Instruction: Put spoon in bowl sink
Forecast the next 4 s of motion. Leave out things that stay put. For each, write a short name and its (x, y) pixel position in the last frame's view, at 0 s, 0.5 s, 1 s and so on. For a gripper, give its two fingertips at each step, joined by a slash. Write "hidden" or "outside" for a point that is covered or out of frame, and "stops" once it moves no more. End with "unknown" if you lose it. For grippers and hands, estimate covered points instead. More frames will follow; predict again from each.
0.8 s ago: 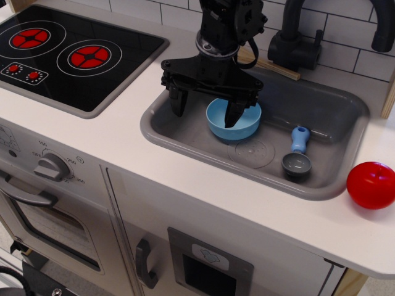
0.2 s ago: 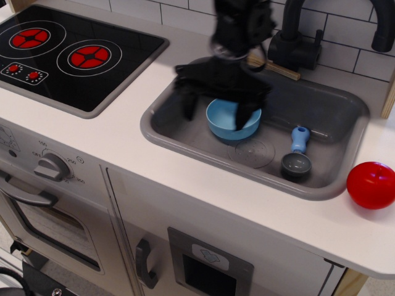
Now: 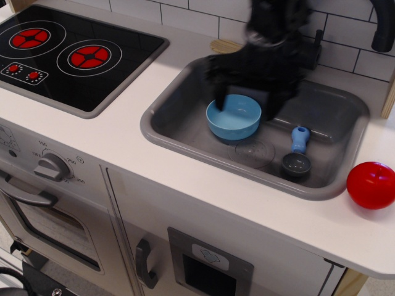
blue-handled gray spoon: (298, 152) (298, 152) (298, 152) (297, 136) (296, 120) (285, 101) (225, 77) (223, 87) (224, 101)
black robot gripper: (219, 110)/(269, 120) (248, 116)/(294, 124) (269, 133)/(314, 138) (274, 122)/(311, 125) (278, 111)/(308, 112) (271, 96)/(295, 95) (213, 72)/(235, 71) (209, 80)/(232, 79) (201, 85)/(236, 84)

